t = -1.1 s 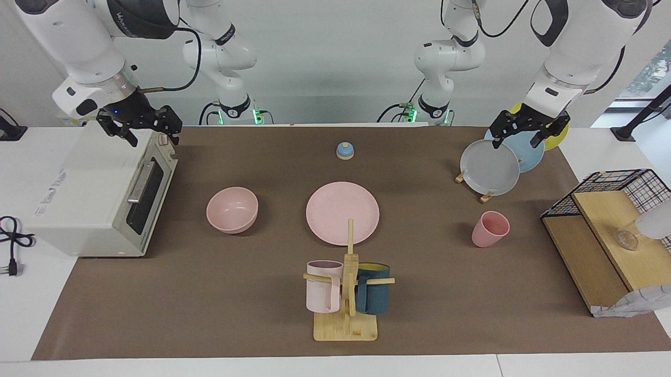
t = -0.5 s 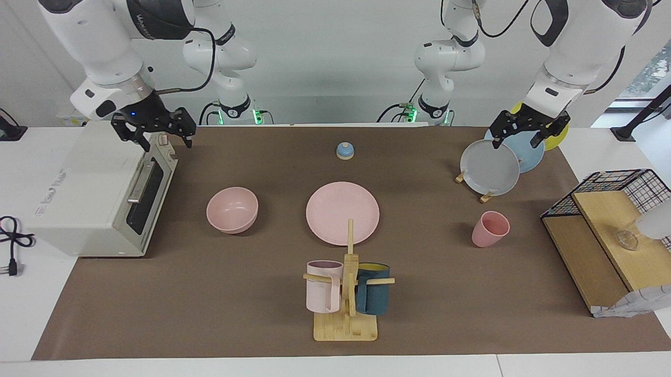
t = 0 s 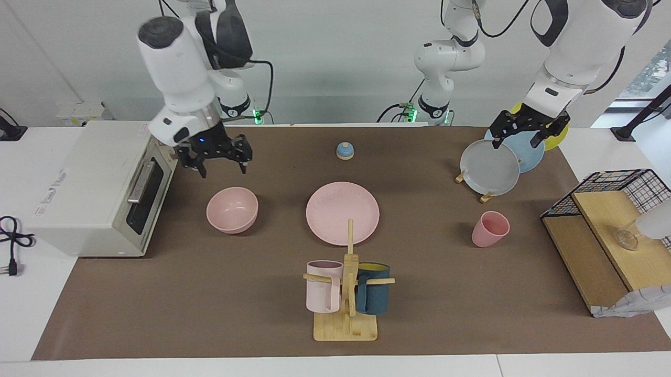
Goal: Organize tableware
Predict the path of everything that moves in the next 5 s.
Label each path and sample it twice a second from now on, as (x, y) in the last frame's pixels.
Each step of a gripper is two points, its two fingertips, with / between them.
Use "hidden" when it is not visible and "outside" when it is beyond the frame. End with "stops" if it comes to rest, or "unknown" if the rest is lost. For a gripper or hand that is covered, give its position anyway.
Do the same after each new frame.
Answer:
pink bowl: (232, 209) (232, 209) (232, 209) (244, 212) (301, 202) (347, 196) (348, 203) stops
pink cup: (490, 228) (490, 228) (490, 228) (490, 228) (490, 228) (490, 228) (490, 228) (490, 228) (490, 228) (496, 230) (451, 192)
robot's left gripper: (497, 146)/(533, 145) (496, 146)/(532, 145) (494, 155)/(529, 154) (494, 156)/(528, 155) (494, 159)/(528, 157) (485, 217)/(516, 215) (478, 233)/(507, 230) (470, 233)/(498, 230) (477, 233)/(489, 232) (486, 232)/(487, 232) (444, 194)/(445, 193)
robot's right gripper: (232, 200)/(266, 196) (249, 218)/(278, 214) (250, 217)/(272, 214) (254, 212)/(256, 212) (299, 197)/(300, 197) (370, 199)/(371, 199) (369, 206)/(371, 206) (365, 208)/(367, 208) (332, 202)/(356, 204) (220, 154)/(259, 152) (164, 150)/(205, 147)

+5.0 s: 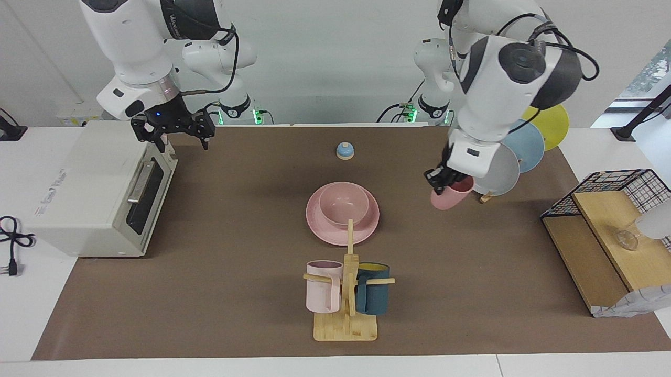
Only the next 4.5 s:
pink cup: (451, 192) (376, 188) (353, 193) (347, 198) stops
robot's left gripper: (444, 194)/(445, 193) (350, 191)/(351, 191) (336, 197)/(337, 196) (333, 203)/(335, 202) (332, 209)/(342, 205) (371, 202)/(399, 189) (491, 164)/(524, 155) (496, 149)/(528, 145) (498, 146)/(532, 142) (494, 137)/(527, 133)
robot's right gripper: (164, 150)/(205, 147) (163, 151)/(202, 149) (158, 150)/(197, 148) (146, 144)/(185, 144) stops

